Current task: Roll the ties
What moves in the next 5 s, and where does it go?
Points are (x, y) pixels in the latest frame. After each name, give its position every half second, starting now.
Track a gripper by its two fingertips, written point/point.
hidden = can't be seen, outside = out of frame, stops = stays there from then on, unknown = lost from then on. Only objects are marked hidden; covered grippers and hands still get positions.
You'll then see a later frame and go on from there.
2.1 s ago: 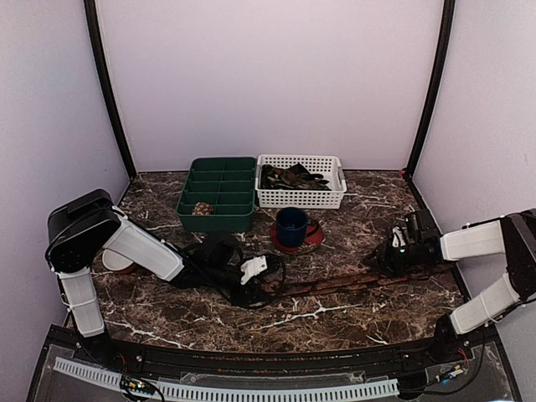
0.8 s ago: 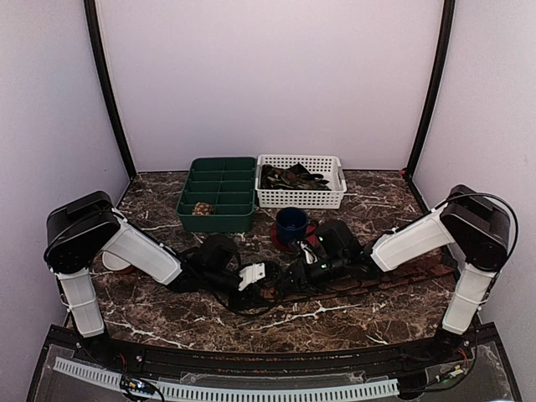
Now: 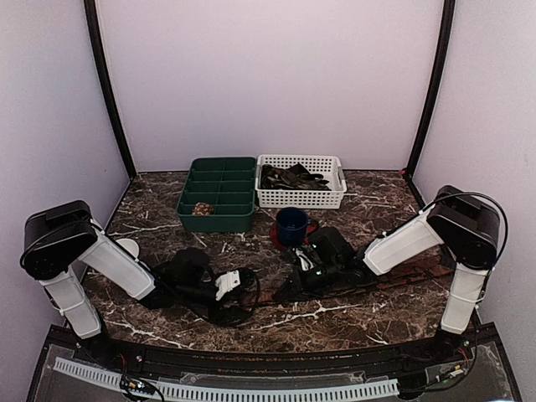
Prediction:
robot's left gripper: (248, 295)/(252, 314) (245, 298)/(248, 308) (271, 286)/(273, 296) (275, 293)/(277, 302) (272, 296)/(274, 303) (273, 296)/(274, 303) (274, 296)/(276, 303) (274, 294)/(276, 306) (265, 287)/(269, 309) (282, 288)/(285, 303) (277, 297)/(278, 305)
robot's right gripper: (278, 296)/(278, 296) (278, 296)/(278, 296) (277, 296)/(277, 296) (277, 296)/(277, 296) (289, 286)/(297, 289) (276, 287)/(280, 288) (279, 292)/(284, 293) (281, 293)/(281, 293) (287, 296)/(287, 296) (287, 296)/(287, 296) (283, 293)/(283, 293)

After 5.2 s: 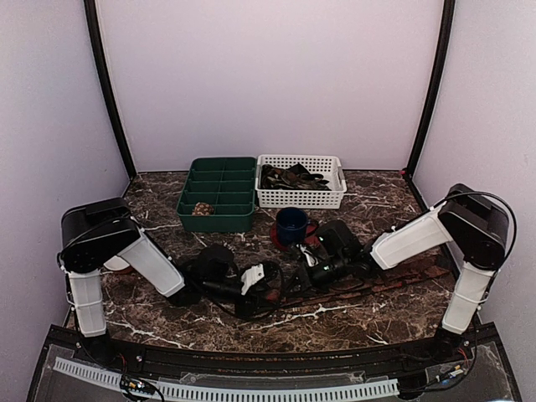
robot's left gripper: (276, 294)/(278, 307) (271, 293)/(275, 315) (267, 289)/(271, 306) (252, 290)/(256, 308) (272, 291)/(274, 303) (277, 293)/(279, 302) (276, 294)/(277, 301) (276, 294)/(278, 301) (269, 289)/(274, 308) (277, 288)/(284, 313) (283, 293)/(286, 302)
robot's right gripper: (282, 294)/(282, 294) (284, 298)/(284, 298) (279, 294)/(279, 294) (280, 296)/(280, 296) (280, 296)/(280, 296) (280, 296)/(280, 296) (284, 280)/(291, 282) (271, 287)/(275, 288) (284, 293)/(284, 293) (291, 293)/(291, 293) (289, 292)/(289, 292)

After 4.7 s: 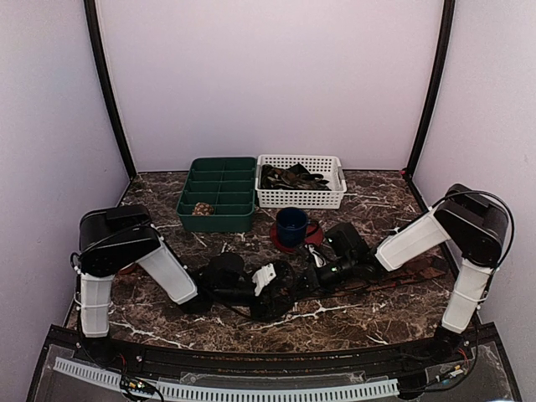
robot's left gripper: (286, 285)/(293, 306) (275, 291)/(280, 309) (267, 294)/(272, 311) (286, 290)/(289, 301) (283, 292)/(287, 302) (285, 293)/(288, 302) (285, 293)/(288, 302) (278, 290)/(284, 308) (252, 272)/(265, 305) (279, 287)/(288, 311) (288, 297)/(290, 305)

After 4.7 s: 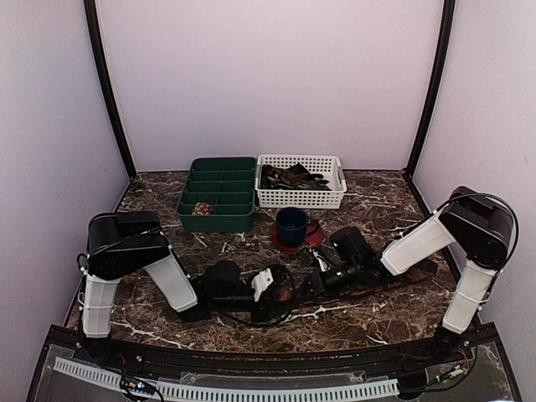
dark red patterned tie: (358, 285) (356, 285) (355, 286) (354, 286) (354, 286) (354, 286) (354, 286) (354, 285) (353, 285) (350, 285) (346, 286)
robot's left gripper: (289, 291)/(294, 306) (286, 298)/(288, 306) (269, 298)/(274, 318) (281, 294)/(285, 306) (295, 293)/(298, 304) (289, 295)/(292, 304) (289, 295)/(292, 304) (288, 292)/(292, 308) (285, 291)/(292, 316) (297, 292)/(301, 304) (282, 295)/(284, 305)
robot's right gripper: (294, 298)/(294, 298) (296, 298)/(297, 298) (296, 300)/(296, 300) (296, 300)/(296, 300) (295, 299)/(295, 299) (300, 290)/(304, 291) (289, 291)/(293, 292) (292, 293)/(292, 293) (300, 295)/(300, 295) (301, 295)/(301, 295) (291, 291)/(297, 292)

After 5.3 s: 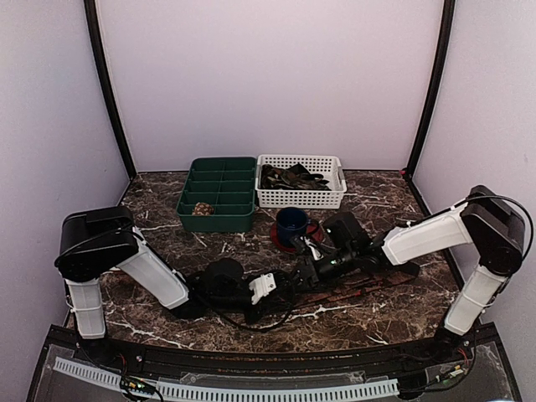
dark red patterned tie: (346, 286) (346, 286) (346, 286) (346, 285) (340, 286) (337, 286) (336, 285) (336, 285) (336, 286) (335, 293) (331, 289)
robot's left gripper: (282, 295)/(285, 304) (283, 296)/(285, 305) (272, 287)/(280, 314) (294, 288)/(302, 309) (279, 297)/(281, 307) (279, 297)/(282, 307) (273, 291)/(279, 314) (290, 291)/(300, 313) (297, 291)/(307, 307) (283, 291)/(287, 301) (277, 290)/(282, 299)
robot's right gripper: (282, 288)/(290, 289) (285, 296)/(286, 296) (297, 296)/(297, 296) (301, 297)/(301, 297) (289, 290)/(299, 292) (278, 294)/(284, 295) (287, 292)/(287, 292) (302, 298)/(302, 298) (302, 297)/(302, 297) (295, 295)/(299, 296) (306, 298)/(310, 299)

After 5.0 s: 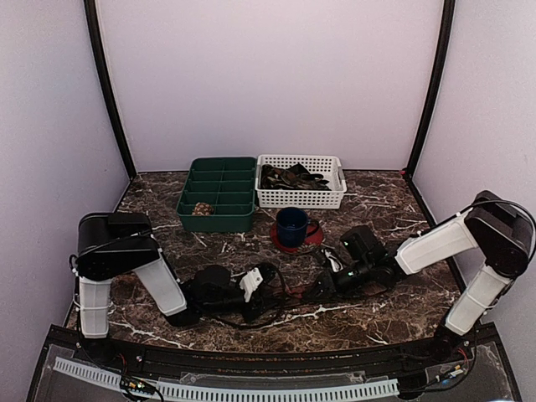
dark red patterned tie: (331, 289) (325, 286) (320, 284) (319, 288) (325, 296) (325, 296) (325, 296) (325, 295) (324, 295) (318, 290) (319, 290)
robot's left gripper: (277, 290)/(282, 299) (279, 289)/(281, 300) (274, 300)/(275, 310) (274, 298)/(276, 308) (271, 294)/(273, 304) (271, 295)/(273, 305) (272, 295)/(273, 305) (272, 295)/(273, 305) (272, 295)/(273, 305) (270, 291)/(273, 309) (261, 270)/(271, 304)
robot's right gripper: (306, 298)/(310, 299) (303, 297)/(307, 298) (298, 293)/(305, 295) (295, 284)/(302, 285) (303, 290)/(310, 291) (290, 286)/(298, 287) (272, 295)/(280, 297) (273, 296)/(273, 296) (268, 295)/(275, 298) (271, 297)/(271, 297) (279, 299)/(279, 299)

